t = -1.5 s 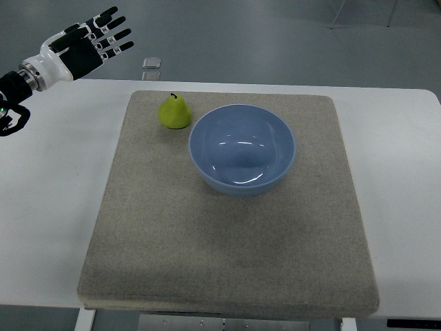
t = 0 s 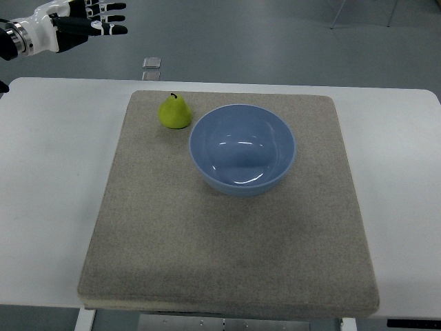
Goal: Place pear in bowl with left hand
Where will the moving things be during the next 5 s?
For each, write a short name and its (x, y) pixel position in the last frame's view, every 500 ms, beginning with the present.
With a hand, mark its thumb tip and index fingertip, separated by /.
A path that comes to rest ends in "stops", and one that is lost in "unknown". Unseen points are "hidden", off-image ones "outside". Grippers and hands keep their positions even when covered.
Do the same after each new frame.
green pear: (175, 113) (175, 113) (175, 113) (175, 114) (176, 114) (172, 107) (173, 97) (201, 93) (219, 129) (227, 140) (241, 161)
black and white robot hand: (126, 30)/(125, 6) (144, 76)/(158, 39) (157, 108)/(180, 66) (163, 118)/(184, 83) (168, 128)/(188, 100) (165, 123)/(185, 97) (166, 113)/(188, 87) (191, 111)/(218, 81) (205, 145)/(239, 119) (213, 155)/(247, 130) (223, 154)/(268, 107)

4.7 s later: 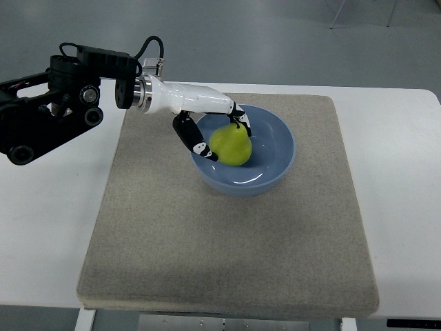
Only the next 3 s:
green pear: (231, 145) (244, 164) (245, 156) (239, 159) stops
black and white robot hand: (216, 159)/(250, 135) (220, 120)/(258, 75) (192, 8)/(191, 0) (143, 0)/(142, 0) (126, 0)/(132, 0) (124, 2)/(130, 2) (123, 9)/(129, 7)

